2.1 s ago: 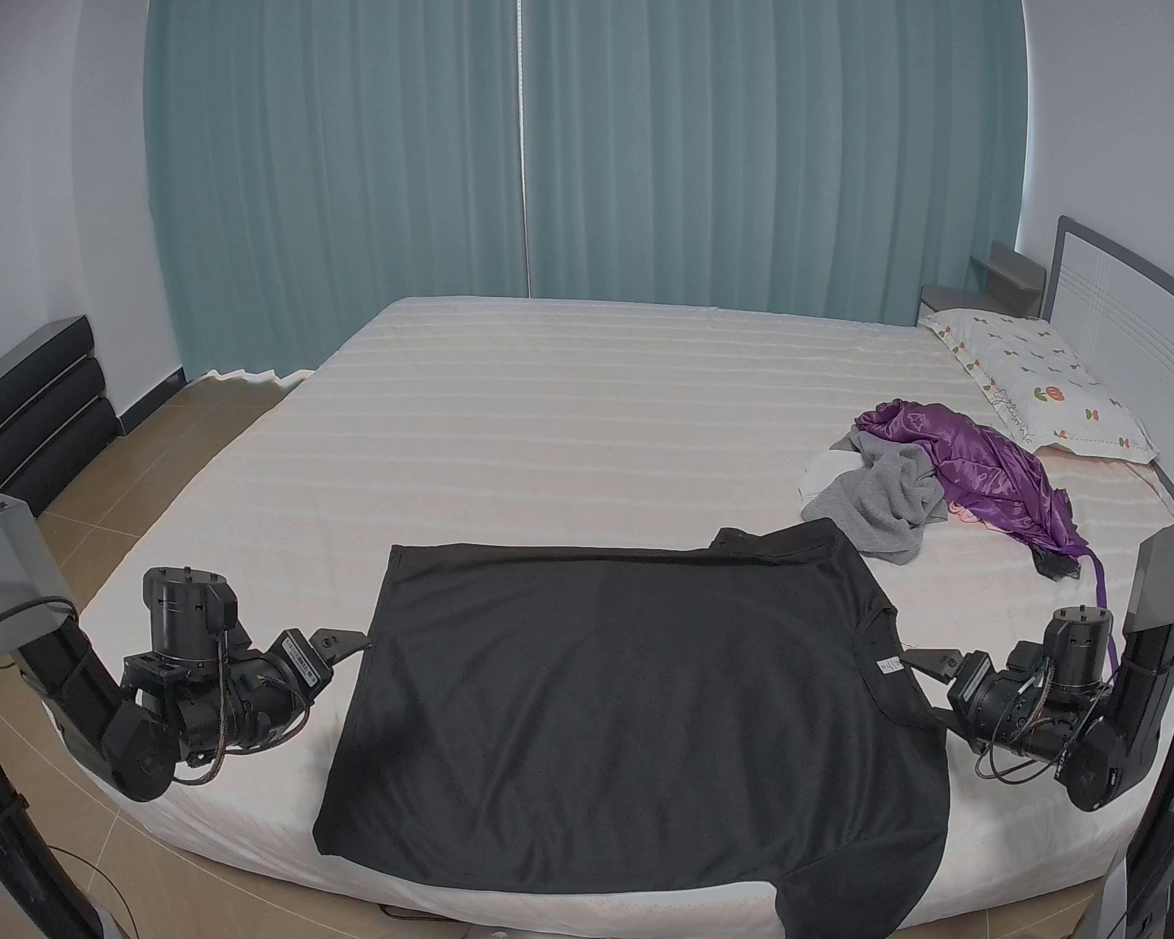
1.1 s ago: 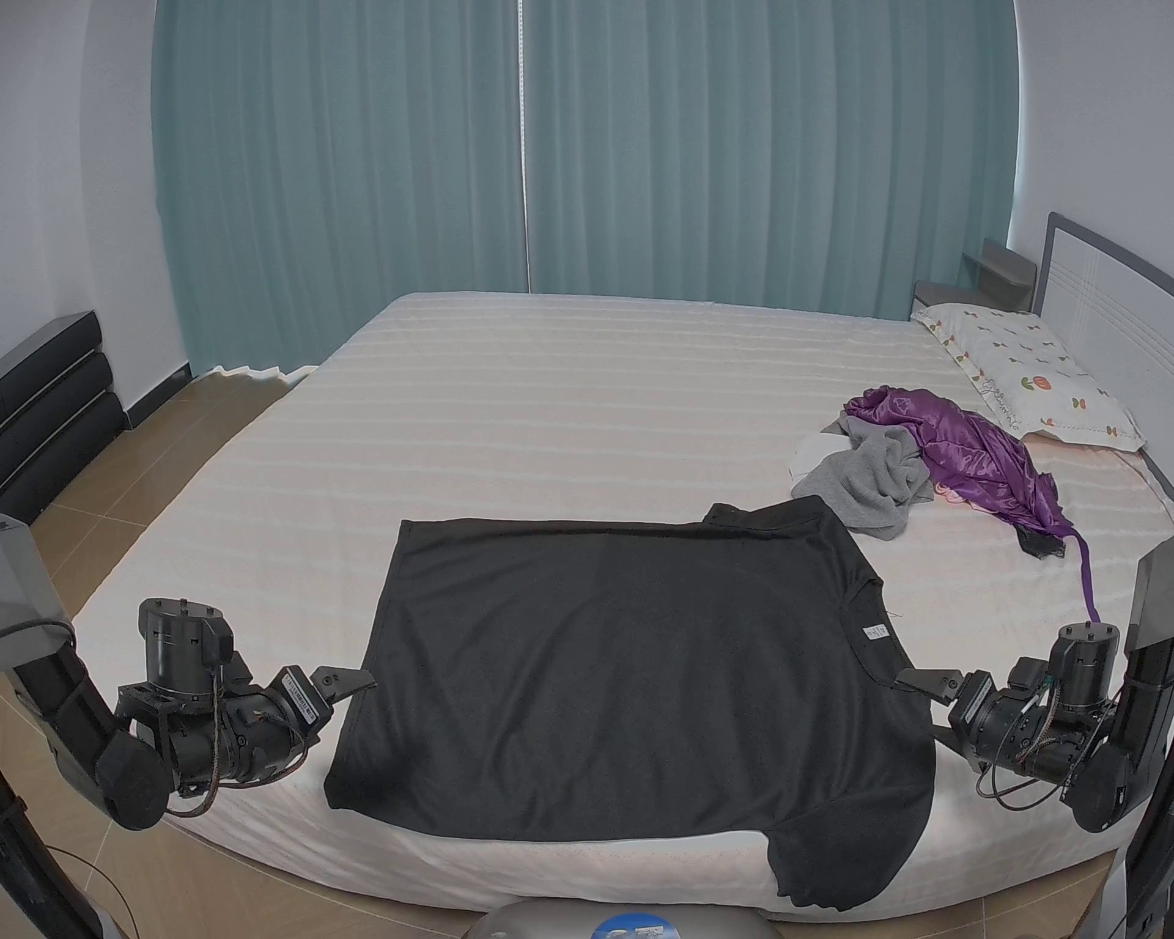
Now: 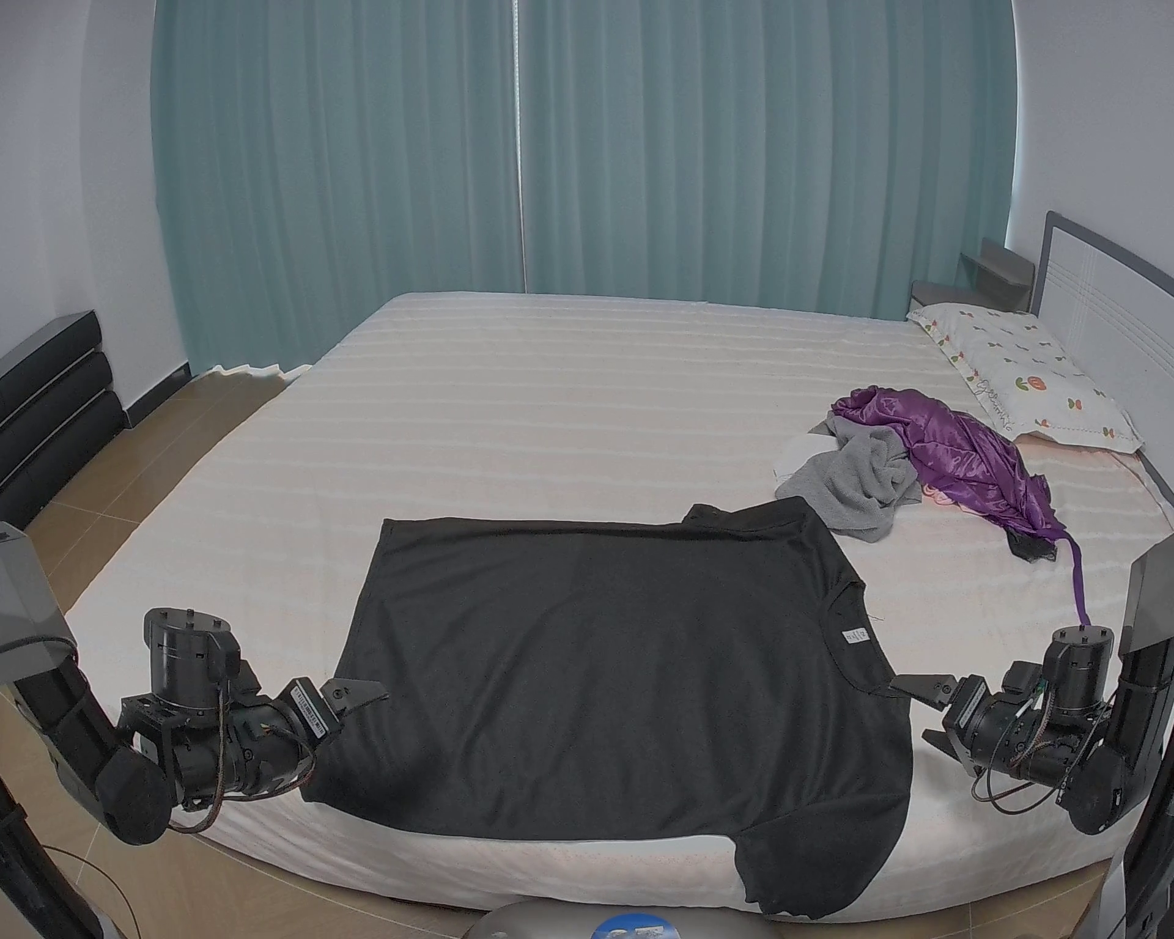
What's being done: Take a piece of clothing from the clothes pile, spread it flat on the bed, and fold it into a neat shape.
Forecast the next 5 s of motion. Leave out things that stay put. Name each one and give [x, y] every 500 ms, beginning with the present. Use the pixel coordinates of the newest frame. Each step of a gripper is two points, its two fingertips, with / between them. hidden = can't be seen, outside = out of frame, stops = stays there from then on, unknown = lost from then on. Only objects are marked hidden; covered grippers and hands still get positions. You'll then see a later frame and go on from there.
robot's left gripper: [324, 741]/[379, 689] [304, 787]/[360, 744] [297, 805]/[350, 762] [294, 794]/[332, 762] [296, 789]/[299, 787] [298, 791]/[301, 789] [299, 789]/[302, 786] [299, 788]/[302, 786] [301, 789]/[304, 787] [302, 789]/[306, 787] [282, 806]/[332, 769]
robot's right gripper: [895, 684]/[926, 734] [894, 685]/[925, 735] [894, 686]/[925, 736] [893, 687]/[925, 737] [894, 687]/[925, 736] [893, 699]/[928, 745] [879, 728]/[920, 766] [905, 754]/[907, 756] [917, 761]/[919, 762] [914, 767]/[917, 768] [892, 749]/[935, 777]

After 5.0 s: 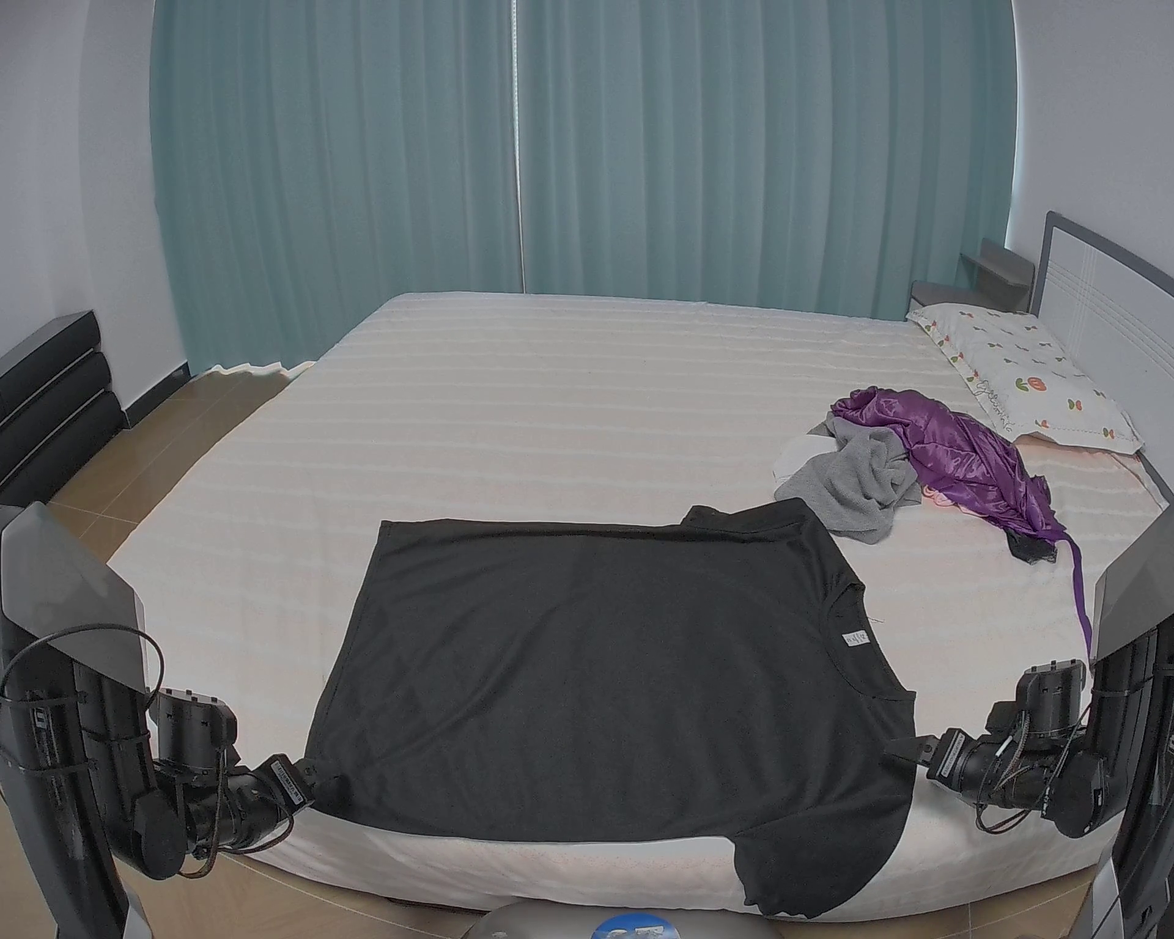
robot's left gripper: [282, 806]/[332, 769] [291, 807]/[346, 773] [298, 806]/[357, 786] [313, 794]/[340, 784] [312, 783]/[316, 781] stops
robot's right gripper: [892, 749]/[935, 777] [895, 732]/[939, 766] [895, 726]/[939, 762] [895, 724]/[939, 760] [881, 735]/[926, 769] [893, 757]/[899, 762] [892, 713]/[895, 715] [883, 684]/[892, 692] [867, 716]/[909, 744] [846, 766]/[891, 784] [863, 780]/[869, 783]

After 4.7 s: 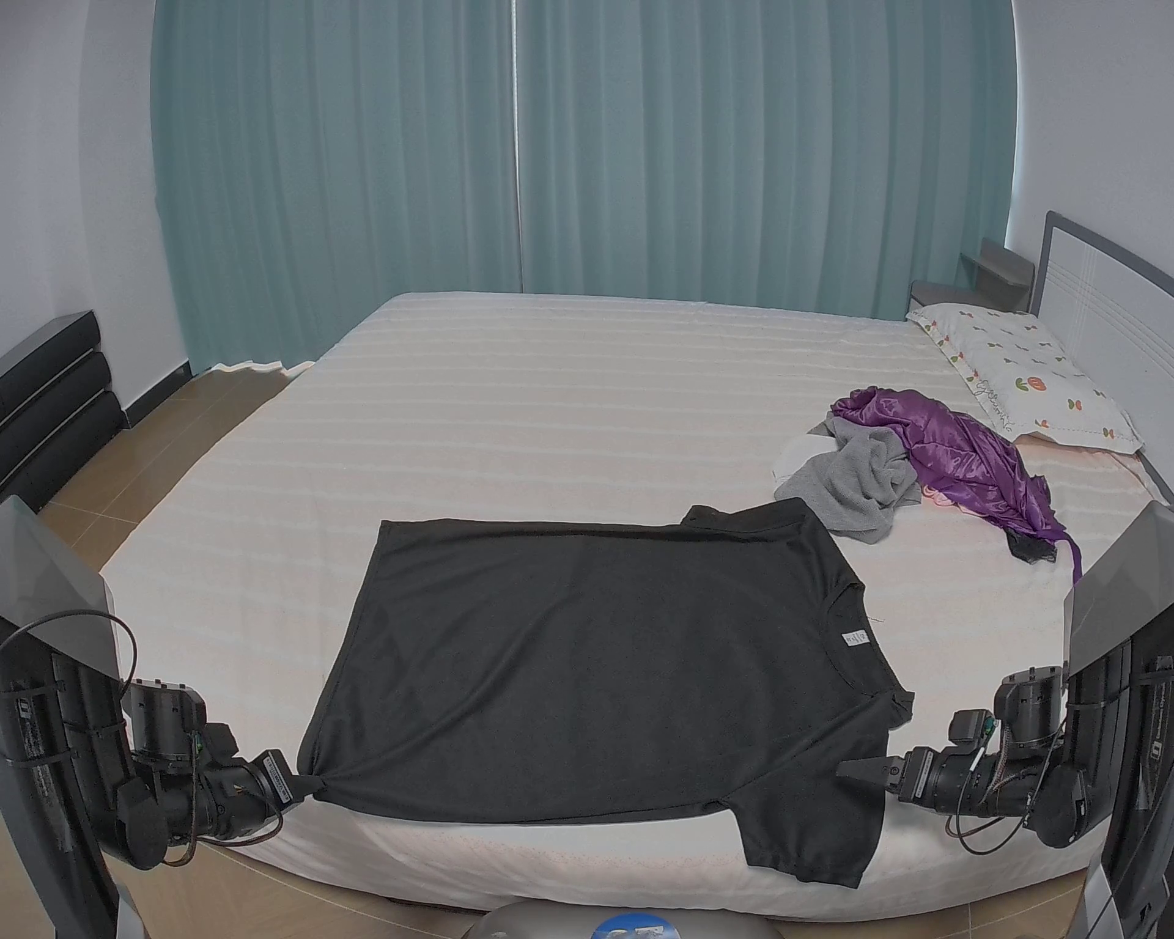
black T-shirt: [620, 675] [621, 676] [623, 677] [624, 680] [624, 700] [624, 719] [622, 725] [620, 729] [624, 704] [623, 690] [619, 690]
robot's left gripper: [316, 783]/[319, 781] [316, 783]/[319, 781] [311, 774]/[314, 772] [292, 781]/[296, 780] [273, 794]/[277, 793] [269, 818]/[273, 818] [264, 836]/[268, 836] [255, 840]/[260, 841] [262, 752]/[266, 751] [283, 734]/[287, 732] [299, 725]/[303, 723]
robot's right gripper: [841, 770]/[886, 788] [868, 776]/[871, 777] [894, 794]/[896, 795] [921, 817]/[923, 817] [938, 835]/[940, 835] [950, 847]/[953, 846] [959, 846]/[962, 845] [962, 842]/[965, 841] [962, 763]/[965, 763] [935, 738]/[938, 738] [903, 710]/[906, 710]

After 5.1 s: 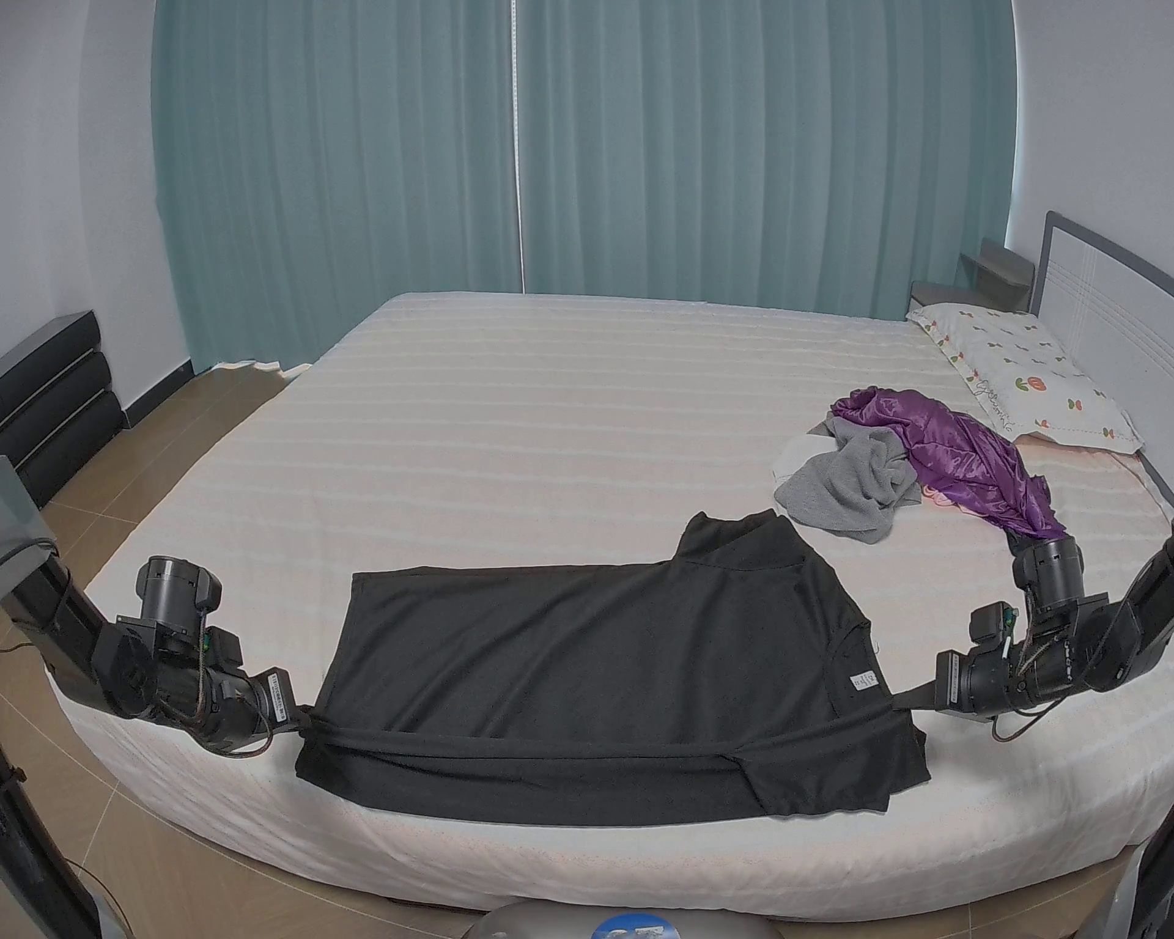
robot's left gripper: [302, 723]/[307, 721] [311, 725]/[332, 716] [286, 724]/[347, 685] [284, 738]/[337, 683] [304, 722]/[355, 671] [319, 700]/[322, 697] [314, 689]/[318, 685] [317, 704]/[368, 652] [321, 715]/[374, 668] [327, 714]/[379, 662] [328, 689]/[377, 633]
robot's right gripper: [898, 705]/[901, 705] [869, 692]/[898, 700] [863, 695]/[914, 721] [874, 675]/[910, 722] [868, 701]/[906, 748] [869, 699]/[908, 744] [851, 671]/[894, 707] [858, 668]/[896, 709] [860, 674]/[898, 717] [859, 677]/[897, 720] [856, 682]/[893, 725]

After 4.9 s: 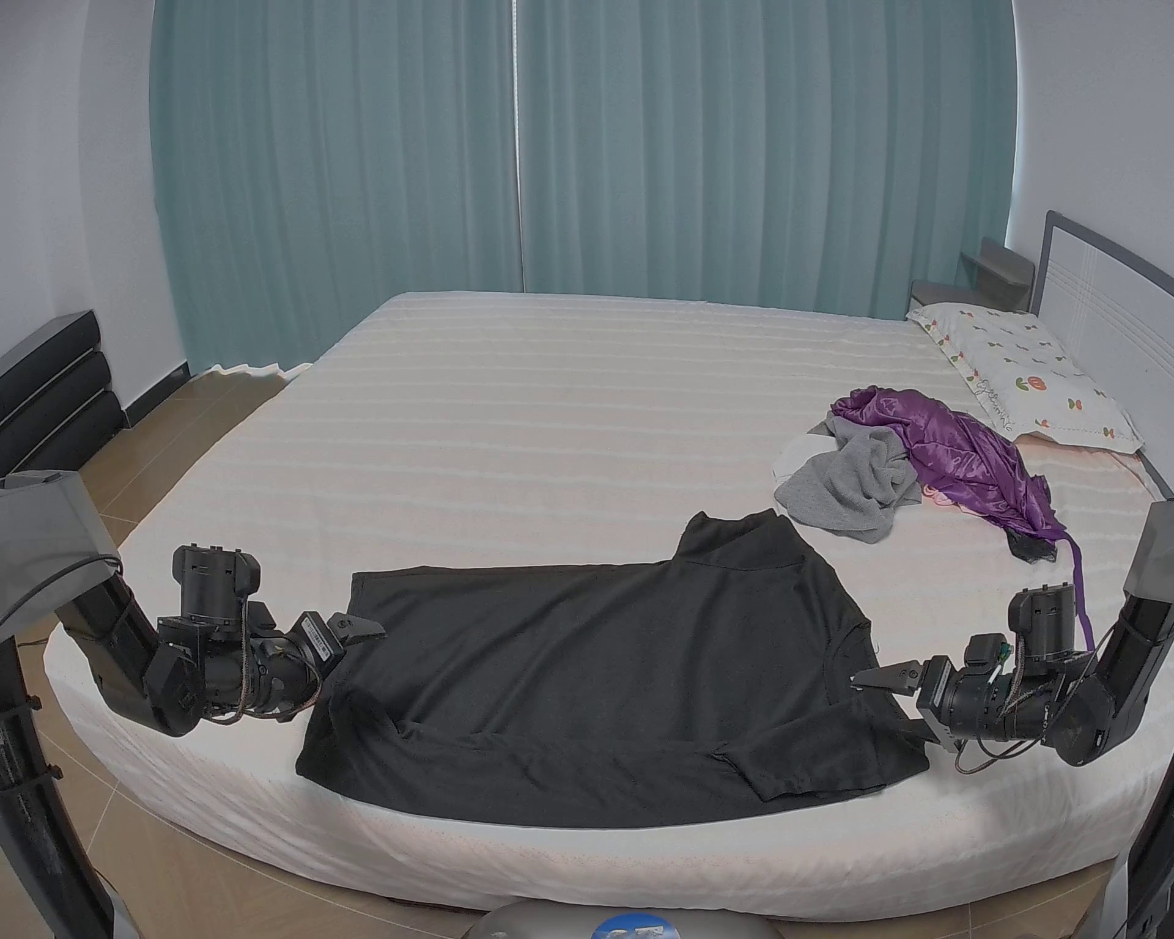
robot's left gripper: [331, 687]/[380, 631] [325, 697]/[375, 644] [344, 674]/[350, 667] [325, 680]/[327, 677] [296, 691]/[299, 688] [291, 690]/[294, 687] [292, 688]/[295, 685] [288, 688]/[291, 685] [279, 695]/[282, 692] [261, 704]/[264, 700] [256, 718]/[258, 714]
robot's right gripper: [856, 682]/[893, 725] [856, 682]/[893, 725] [856, 683]/[893, 726] [859, 680]/[896, 723] [858, 658]/[895, 697] [839, 678]/[882, 702] [838, 710]/[866, 721] [870, 708]/[873, 709] [899, 698]/[901, 699] [920, 701]/[923, 702] [933, 725]/[935, 726]

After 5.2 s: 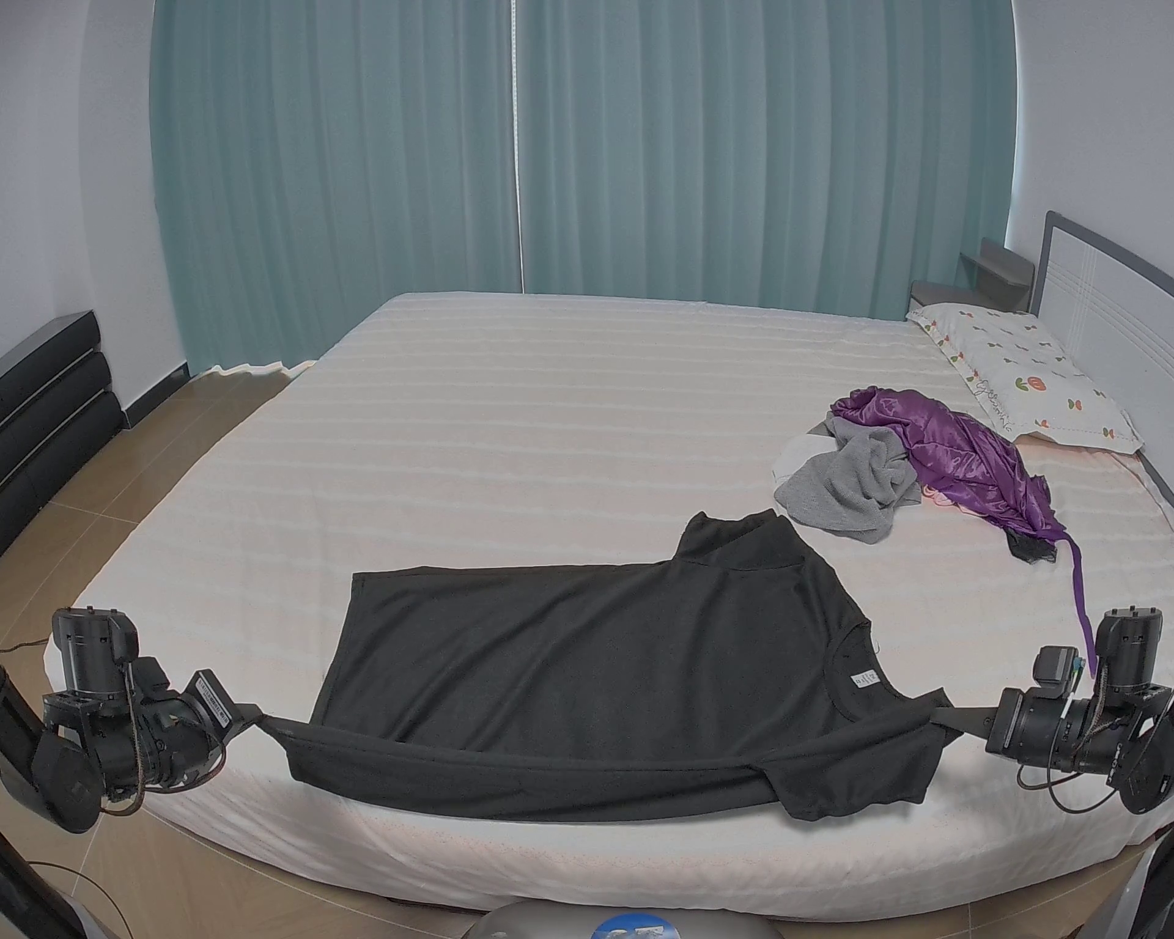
robot's left gripper: [256, 714]/[258, 711] [261, 670]/[263, 666] [256, 678]/[259, 675] [253, 690]/[255, 686] [305, 736]/[355, 691] [337, 758]/[398, 717] [344, 761]/[389, 733] [351, 743]/[354, 741] [311, 742]/[315, 740] [271, 749]/[274, 746] [265, 746]/[268, 743]
robot's right gripper: [936, 716]/[938, 717] [925, 667]/[927, 668] [941, 716]/[943, 717] [952, 741]/[954, 742] [948, 746]/[950, 747] [943, 745]/[945, 746] [943, 745]/[945, 746] [942, 743]/[944, 744] [945, 750]/[947, 751] [950, 758]/[953, 759] [958, 793]/[960, 794]

